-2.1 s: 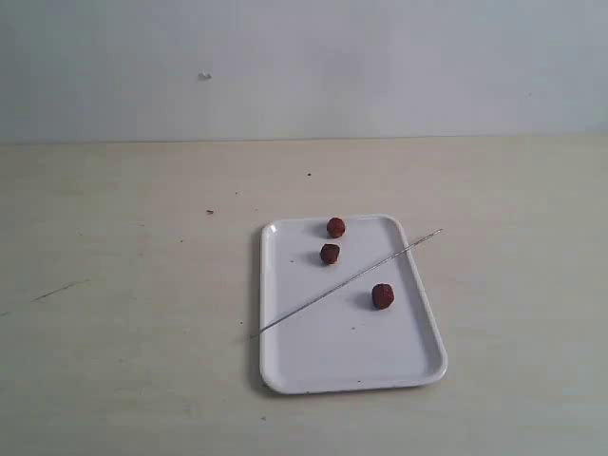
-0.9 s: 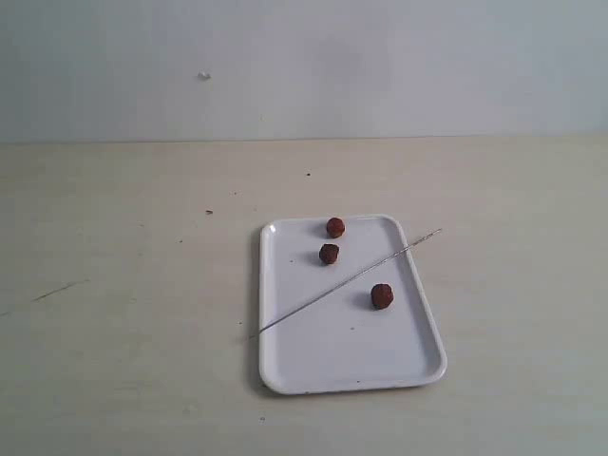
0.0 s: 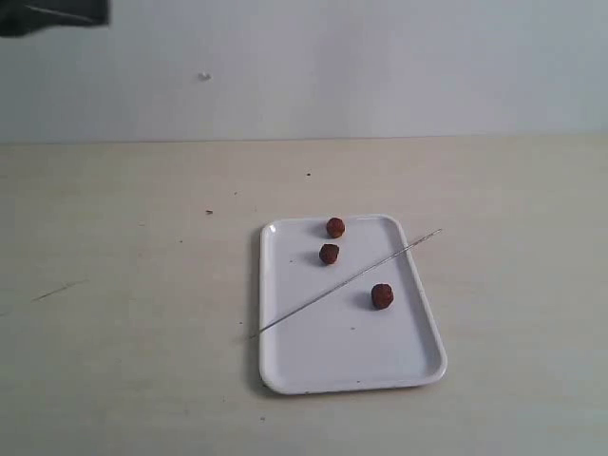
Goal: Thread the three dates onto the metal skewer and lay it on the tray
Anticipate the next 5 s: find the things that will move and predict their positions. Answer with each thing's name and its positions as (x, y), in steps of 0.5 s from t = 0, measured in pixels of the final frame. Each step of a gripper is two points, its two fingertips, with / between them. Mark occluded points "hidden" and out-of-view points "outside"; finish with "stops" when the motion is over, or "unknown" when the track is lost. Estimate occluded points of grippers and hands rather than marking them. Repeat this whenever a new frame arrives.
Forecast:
thin metal skewer: (346, 283) (346, 283) (346, 283) (346, 283) (346, 283) (346, 283) (343, 282) (354, 223) (305, 196) (206, 224) (195, 248)
white rectangular tray: (348, 303) (348, 303) (348, 303) (348, 303) (348, 303) (348, 303) (344, 314) (342, 322) stops
dark red date: (382, 295) (382, 295) (382, 295) (382, 295) (382, 295) (382, 295) (380, 306) (378, 313) stops
dark red date: (335, 227) (335, 227) (335, 227) (335, 227) (335, 227) (335, 227) (333, 234) (332, 239) stops
dark red date: (329, 254) (329, 254) (329, 254) (329, 254) (329, 254) (329, 254) (326, 262) (324, 268) stops
robot's left gripper: (105, 6)/(105, 6) (203, 210)/(204, 211) (264, 270)/(280, 283) (290, 286)/(308, 311) (297, 300)/(314, 324) (301, 301)/(317, 325) (298, 321)/(299, 323) (304, 257)/(305, 259) (297, 177)/(298, 179) (158, 243)/(159, 245) (137, 294)/(138, 296)

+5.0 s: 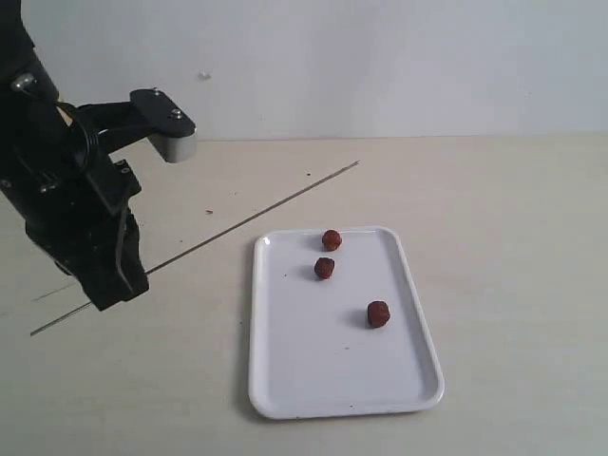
thin metal skewer: (195, 248) (214, 220) (210, 221) (187, 225) (156, 203) (143, 204) (133, 210) (123, 217) (124, 219) (130, 212) (130, 213)
robot's left gripper: (137, 294)/(138, 296) (160, 268)/(161, 271) (160, 268)/(161, 270) (133, 270)/(134, 272) (118, 254)/(119, 256) (82, 239)/(83, 240) (84, 234)/(85, 236) (80, 264)/(81, 266) (86, 263)/(87, 265) (92, 263)/(93, 265) (93, 261)/(95, 262)
robot's right gripper: outside outside outside outside outside outside (480, 92)/(481, 92) (451, 158)/(453, 144) (476, 287)/(466, 258) (383, 305)/(369, 264) (387, 342)/(371, 298)

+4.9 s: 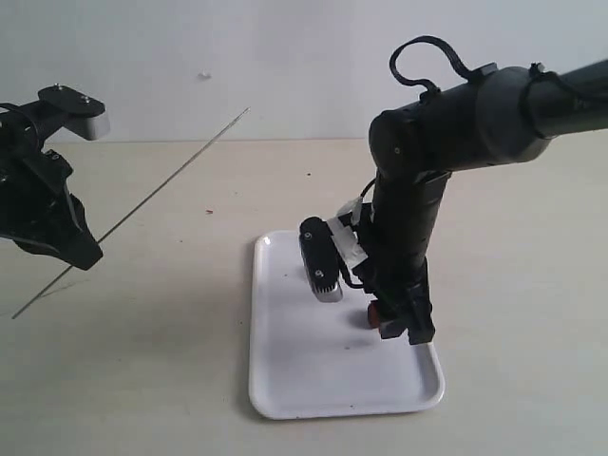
thin metal skewer: (130, 213) (130, 213) (130, 213) (131, 211) (131, 211) (132, 209) (127, 221) (121, 252) (134, 291) (168, 307) (193, 276)
dark red date: (378, 313) (380, 317) (381, 319) (381, 319) (381, 319) (382, 311) (388, 267) (403, 232) (392, 216) (386, 237) (393, 267)
robot's left gripper: (93, 261)/(95, 262) (93, 261)/(95, 262) (93, 260)/(95, 262) (94, 259)/(95, 260) (94, 259)/(95, 260) (97, 253)/(98, 255) (90, 271)/(92, 272) (58, 318)/(59, 319) (73, 317)/(73, 320) (82, 357)/(81, 360) (113, 332)/(113, 335)
robot's right gripper: (387, 337)/(371, 292) (390, 342)/(379, 309) (391, 338)/(381, 310) (391, 338)/(382, 310) (391, 336)/(382, 311) (389, 330)/(383, 305) (392, 286)/(387, 260) (436, 249)/(425, 223) (402, 227)/(392, 202) (397, 240)/(388, 213) (402, 275)/(391, 247)

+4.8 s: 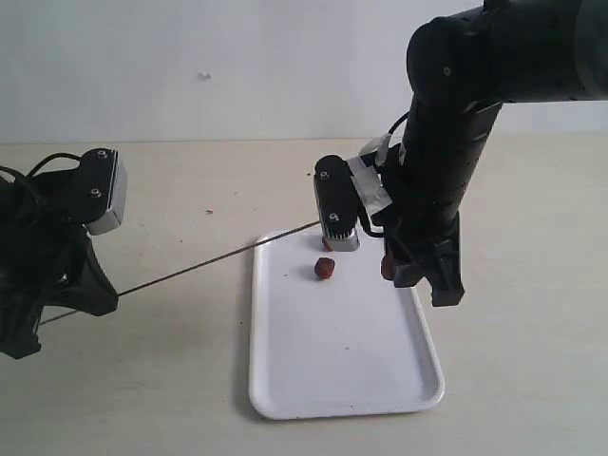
thin metal skewer: (188, 270) (200, 285) (212, 300) (224, 315) (232, 313) (239, 310) (243, 312) (246, 314) (258, 314) (252, 318) (249, 315)
dark red date: (392, 267) (394, 268) (396, 268) (397, 269) (398, 270) (398, 272) (398, 272) (398, 272) (403, 275) stops
robot's left gripper: (112, 308)/(111, 311) (115, 344)/(114, 347) (122, 351)/(122, 354) (141, 350)/(141, 353) (146, 361)/(145, 364) (155, 345)/(154, 348) (157, 346)/(156, 349) (160, 351)/(160, 354) (186, 348)/(186, 351) (177, 350)/(176, 352) (181, 333)/(180, 336)
robot's right gripper: (402, 286)/(393, 259) (403, 274)/(392, 246) (404, 284)/(393, 256) (408, 289)/(396, 261) (409, 291)/(397, 263) (409, 291)/(397, 263) (409, 291)/(397, 263) (409, 291)/(397, 264) (413, 294)/(400, 266) stops

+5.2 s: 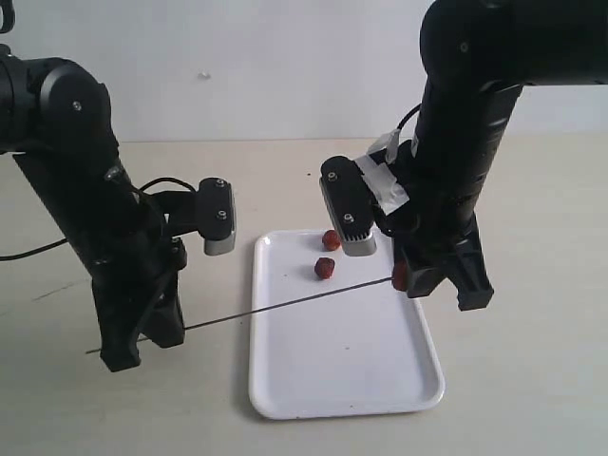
thin metal skewer: (248, 313) (237, 319) (245, 312) (251, 307) (254, 307) (257, 306) (257, 297) (260, 292) (263, 288) (198, 284) (156, 265)
dark red date: (403, 276) (406, 274) (393, 277) (372, 281) (337, 287) (302, 292) (289, 283) (288, 280) (292, 279) (238, 267) (198, 241)
robot's left gripper: (178, 341)/(177, 344) (166, 348)/(166, 351) (175, 342)/(175, 344) (180, 342)/(180, 344) (180, 344)/(180, 347) (183, 340)/(183, 343) (187, 334)/(187, 337) (191, 328)/(191, 331) (196, 320)/(196, 322) (149, 329)/(149, 332) (106, 307)/(107, 308)
robot's right gripper: (415, 296)/(402, 269) (417, 293)/(405, 265) (414, 294)/(403, 267) (375, 300)/(362, 271) (333, 317)/(326, 286) (305, 314)/(302, 283) (289, 305)/(288, 274) (284, 312)/(285, 264) (296, 274)/(303, 212) (379, 48)/outside (387, 208)/(431, 189)

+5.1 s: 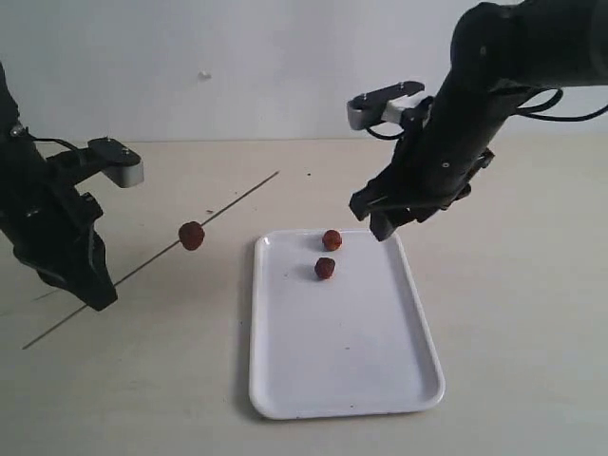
thin metal skewer: (150, 260) (156, 249) (156, 248) (157, 247) (158, 243) (160, 237) stops
dark red date: (191, 236) (193, 224) (193, 223) (194, 222) (194, 219) (195, 213) stops
robot's left gripper: (107, 303)/(108, 305) (113, 292)/(113, 293) (113, 290)/(114, 292) (115, 290)/(116, 291) (116, 289)/(116, 291) (119, 281)/(120, 282) stops
robot's right gripper: (374, 235)/(414, 217) (330, 217)/(366, 205) (311, 246)/(345, 230) (319, 245)/(351, 228) (320, 248)/(351, 231) (319, 252)/(346, 238) (318, 256)/(345, 243) (325, 255)/(344, 245) (326, 252)/(345, 242) (326, 251)/(343, 242) (336, 238)/(353, 229)

